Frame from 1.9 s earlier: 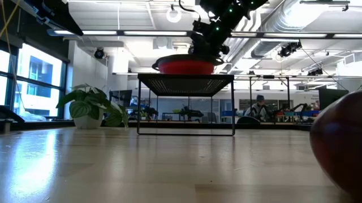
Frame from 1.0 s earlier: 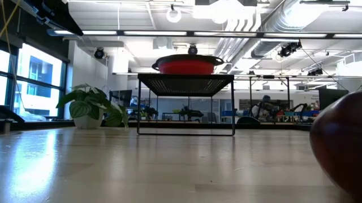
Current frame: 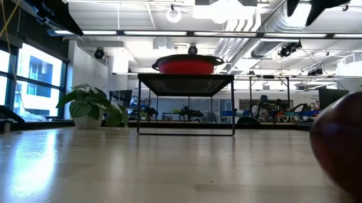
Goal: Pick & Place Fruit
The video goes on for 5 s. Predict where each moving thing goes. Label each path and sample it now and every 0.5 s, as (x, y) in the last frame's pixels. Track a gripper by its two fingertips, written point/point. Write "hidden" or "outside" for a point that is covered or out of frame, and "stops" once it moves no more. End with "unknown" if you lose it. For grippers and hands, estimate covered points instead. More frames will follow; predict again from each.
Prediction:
robot's right gripper: (289, 19)/(306, 26) (305, 41)/(324, 43) (341, 74)/(361, 72) (358, 98)/outside outside outside outside outside outside outside outside

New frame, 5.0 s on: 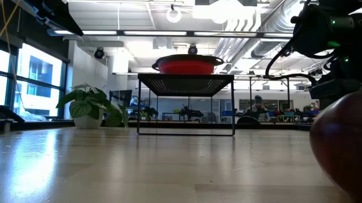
robot's right gripper: outside outside outside (356, 141)/outside (342, 126)/(352, 127) outside outside outside outside outside outside

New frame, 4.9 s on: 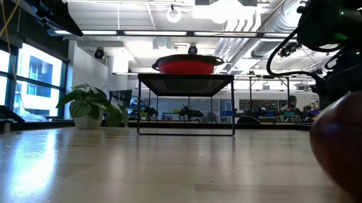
yellow lemon: hidden hidden hidden hidden hidden hidden (205, 1) (197, 20) (187, 44) hidden hidden
robot's right gripper: outside outside outside outside (301, 86)/(318, 96) (225, 25)/(232, 41) outside/(210, 10) (178, 6)/(186, 16) (177, 41)/(186, 47) (181, 58)/(191, 61) (182, 63)/(191, 64)

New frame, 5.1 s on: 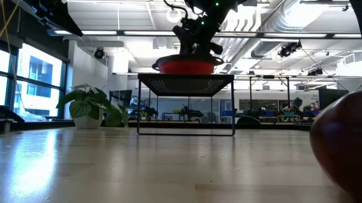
robot's right gripper: (180, 62)/(189, 65) (180, 50)/(191, 55) outside/(202, 9) outside/(241, 3) (278, 4)/(296, 13) (312, 16)/(335, 20) (355, 53)/outside outside outside outside outside

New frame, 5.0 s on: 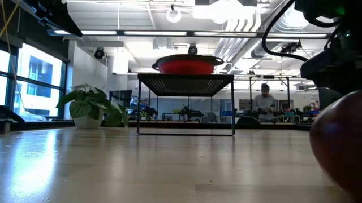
robot's right gripper: outside outside outside outside outside outside outside (273, 40)/(283, 53) outside/(219, 2) outside outside

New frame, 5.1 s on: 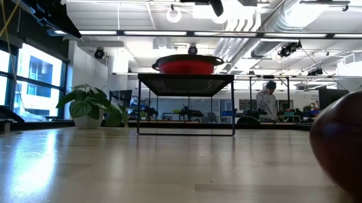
robot's right gripper: outside (164, 22)/(168, 27) (169, 55)/(173, 57) (173, 62)/(177, 63) (176, 64)/(180, 65) (174, 63)/(181, 64) (180, 15)/(187, 20) outside outside outside outside

